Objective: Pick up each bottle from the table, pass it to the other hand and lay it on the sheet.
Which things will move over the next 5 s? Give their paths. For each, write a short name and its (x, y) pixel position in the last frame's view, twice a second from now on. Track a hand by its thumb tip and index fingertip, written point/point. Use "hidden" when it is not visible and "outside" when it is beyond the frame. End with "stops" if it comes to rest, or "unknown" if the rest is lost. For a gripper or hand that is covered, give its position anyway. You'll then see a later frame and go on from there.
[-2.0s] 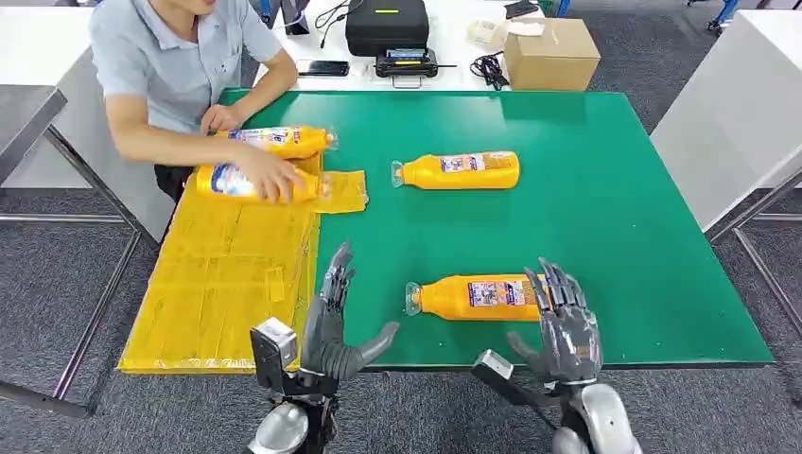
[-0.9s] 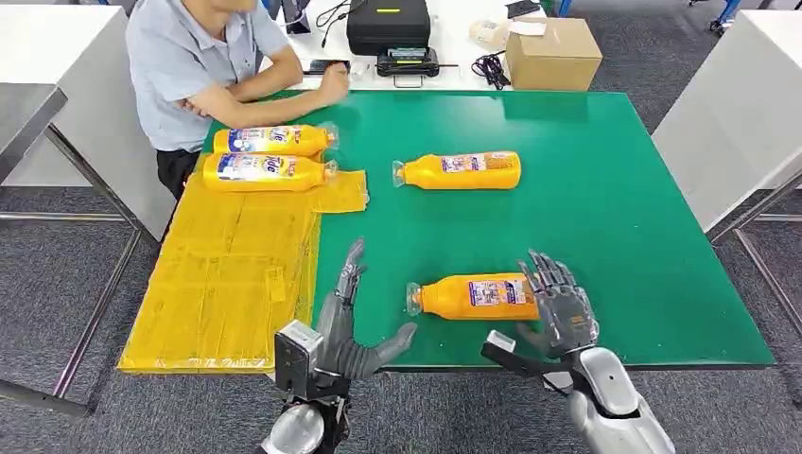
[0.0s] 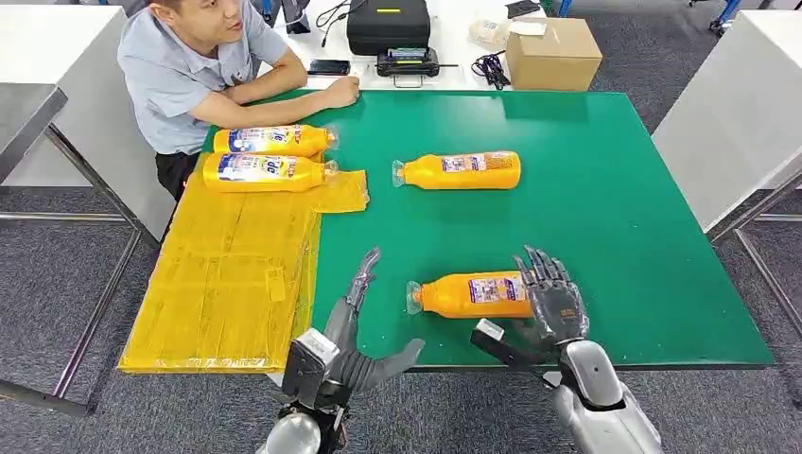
orange detergent bottle: (490, 295) (489, 290) (490, 285) (490, 286) (474, 279) (460, 266) (449, 254) (414, 259) (390, 266) (374, 268) (371, 267)
left robot hand: (421, 341)/(378, 250) (424, 346)/(384, 252) (428, 349)/(388, 254) (425, 347)/(385, 253) (409, 339)/(366, 256) (398, 329)/(354, 253) (391, 320)/(348, 246) (396, 312)/(346, 246) (399, 304)/(347, 242) (395, 294)/(352, 222) (394, 287)/(355, 221)
right robot hand: (513, 324)/(516, 257) (505, 318)/(516, 252) (507, 314)/(514, 258) (509, 315)/(514, 264) (498, 314)/(503, 260) (480, 306)/(491, 251) (461, 297)/(480, 243) (432, 300)/(451, 245) (410, 309)/(426, 252) (394, 314)/(404, 258) (388, 315)/(399, 257)

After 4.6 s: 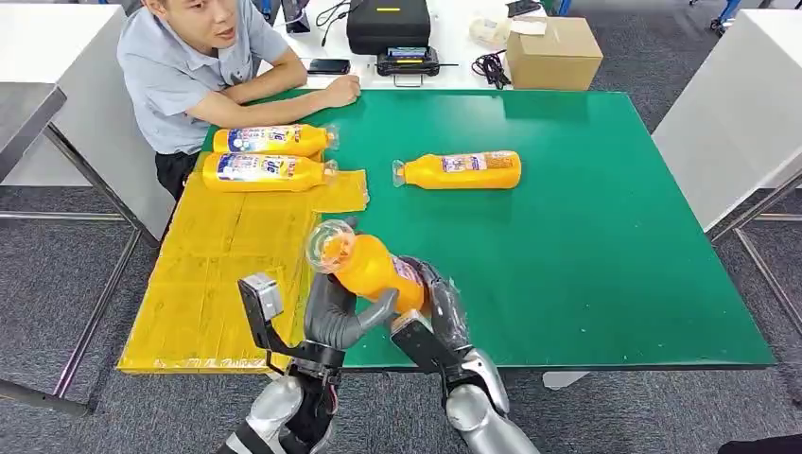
orange detergent bottle: (372, 268) (371, 267) (369, 266) (361, 268) (348, 271) (320, 275) (287, 278) (265, 276) (261, 270) (265, 261) (267, 256)
left robot hand: (395, 292)/(352, 219) (394, 286)/(356, 222) (394, 281)/(359, 224) (386, 280)/(353, 227) (375, 282)/(341, 230) (347, 293)/(332, 241) (315, 307)/(325, 255) (296, 305)/(308, 258) (293, 296)/(305, 253) (296, 287)/(305, 244) (305, 290)/(314, 242)
right robot hand: (392, 315)/(401, 258) (388, 315)/(399, 257) (383, 315)/(397, 256) (393, 317)/(417, 257) (412, 321)/(453, 259) (420, 325)/(465, 263) (425, 329)/(472, 267) stops
human hand on the right: (215, 95)/(203, 108) (214, 96)/(200, 109) (213, 96)/(197, 111) (213, 97)/(195, 112) (213, 97)/(195, 112) (206, 97)/(190, 109) (197, 97)/(184, 105) (197, 97)/(184, 107) (197, 100)/(184, 110) stops
second person's hand: outside outside outside outside outside outside (789, 236)/(772, 260) (762, 259)/(739, 285) (761, 268)/(738, 292) (777, 262)/(758, 280) (787, 258)/(769, 273)

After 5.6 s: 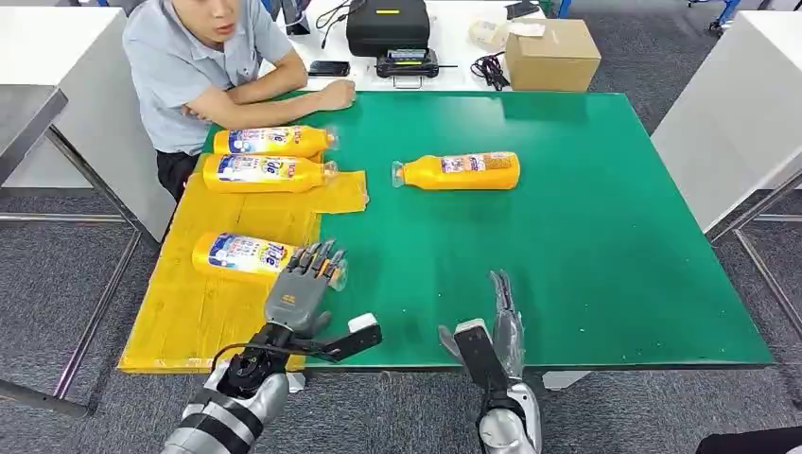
orange detergent bottle: (266, 258) (264, 260) (264, 260) (264, 260) (261, 252) (259, 236) (257, 219) (256, 208) stops
orange detergent bottle: (459, 171) (459, 171) (464, 188) (475, 279) (477, 295) stops
left robot hand: (328, 316)/(343, 252) (351, 324)/(358, 253) (385, 340)/(350, 257) (386, 347)/(341, 260) (391, 350)/(341, 258) (399, 350)/(350, 259) (406, 350)/(362, 261) (415, 352)/(374, 264) (422, 357)/(383, 266) (423, 361)/(387, 269) (426, 364)/(392, 271)
right robot hand: (441, 329)/(494, 273) (452, 327)/(510, 277) (457, 327)/(526, 272) (485, 337)/(536, 278) (500, 341)/(544, 279) (503, 334)/(538, 271) (503, 326)/(528, 260) (499, 321)/(517, 252) (488, 320)/(506, 250) (484, 319)/(499, 251) (484, 319)/(494, 253)
human hand on the left: (346, 82)/(355, 87) (390, 144)/(382, 163) (417, 191)/(410, 209) (416, 250)/(415, 283) (311, 248)/(301, 275) (291, 189)/(285, 209) (300, 118)/(302, 133) (305, 75)/(312, 87) stops
human hand on the right: (195, 102)/(183, 112) (200, 102)/(189, 112) (222, 99)/(211, 114) (219, 112)/(213, 126) (213, 111)/(205, 130) (211, 105)/(202, 118) (211, 97)/(200, 103) (210, 92)/(198, 94) stops

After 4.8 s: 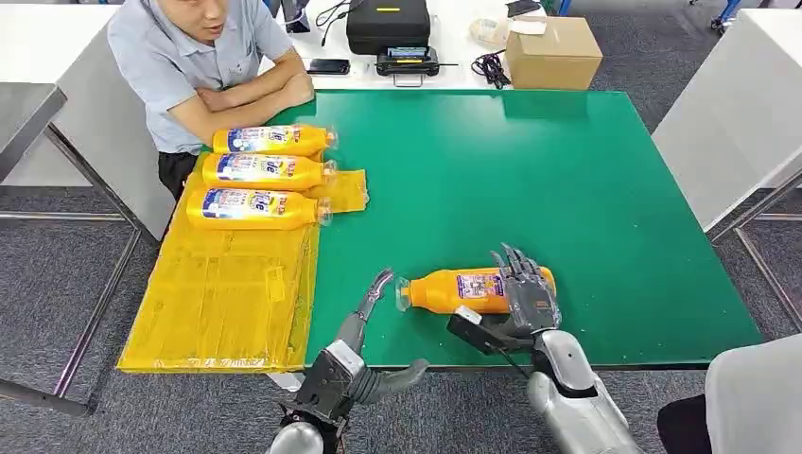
orange detergent bottle: (479, 291) (479, 290) (479, 287) (487, 285) (491, 282) (459, 273) (441, 252) (408, 256) (384, 262) (372, 263) (366, 263)
left robot hand: (425, 364)/(391, 271) (427, 365)/(393, 272) (430, 371)/(405, 278) (430, 372)/(402, 281) (430, 371)/(399, 277) (384, 323)/(333, 255) (389, 325)/(349, 260) (397, 315)/(352, 254) (395, 299)/(345, 246) (392, 290)/(344, 235) (386, 283)/(345, 229)
right robot hand: (484, 320)/(494, 253) (484, 319)/(494, 252) (482, 315)/(491, 252) (490, 310)/(504, 262) (504, 307)/(515, 262) (479, 306)/(483, 259) (450, 295)/(465, 239) (426, 298)/(435, 244) (408, 302)/(414, 248) (396, 306)/(401, 251) (389, 307)/(394, 252)
human hand on the right: (208, 89)/(197, 90) (209, 88)/(198, 88) (212, 88)/(200, 87) (213, 89)/(202, 88) (217, 94)/(205, 95) (214, 92)/(203, 92) (213, 91)/(202, 91) (213, 90)/(202, 90) (212, 90)/(201, 90) (211, 91)/(200, 91) (218, 68)/(207, 77)

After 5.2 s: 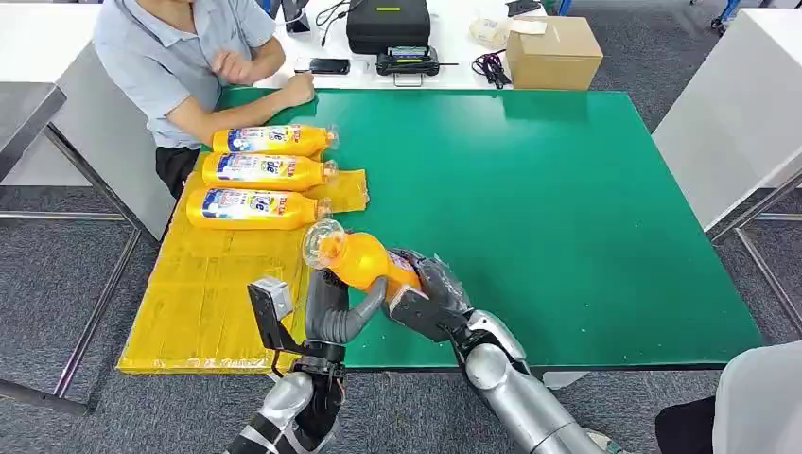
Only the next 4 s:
orange detergent bottle: (365, 263) (369, 267) (358, 277) (315, 282) (290, 282) (280, 273) (278, 269) stops
left robot hand: (382, 280)/(346, 229) (384, 282)/(349, 232) (375, 309)/(352, 244) (340, 320)/(341, 256) (319, 314)/(330, 263) (314, 304)/(327, 257) (315, 299)/(327, 251) (330, 311)/(345, 261) (349, 325)/(369, 266)
right robot hand: (386, 306)/(392, 252) (392, 308)/(403, 243) (413, 322)/(437, 249) (430, 330)/(465, 259) (431, 327)/(469, 257) (431, 324)/(468, 256) (436, 324)/(474, 257) (445, 330)/(487, 265) (458, 329)/(508, 274)
human hand on the left: (305, 74)/(313, 79) (310, 56)/(320, 61) (316, 48)/(325, 53) (321, 52)/(329, 57) (320, 52)/(327, 57) (322, 56)/(330, 62) (320, 72)/(328, 76) (320, 79)/(327, 84) (284, 20)/(292, 25)
human hand on the right: (223, 53)/(213, 68) (308, 34)/(320, 40) (328, 45)/(338, 53) (328, 48)/(338, 58) (329, 51)/(340, 60) (328, 55)/(339, 65) (328, 38)/(341, 47) (256, 21)/(262, 31) (207, 67)/(201, 75)
second person's hand: outside outside outside outside (769, 184)/(748, 208) (755, 195)/(732, 218) (773, 182)/(754, 202) outside outside

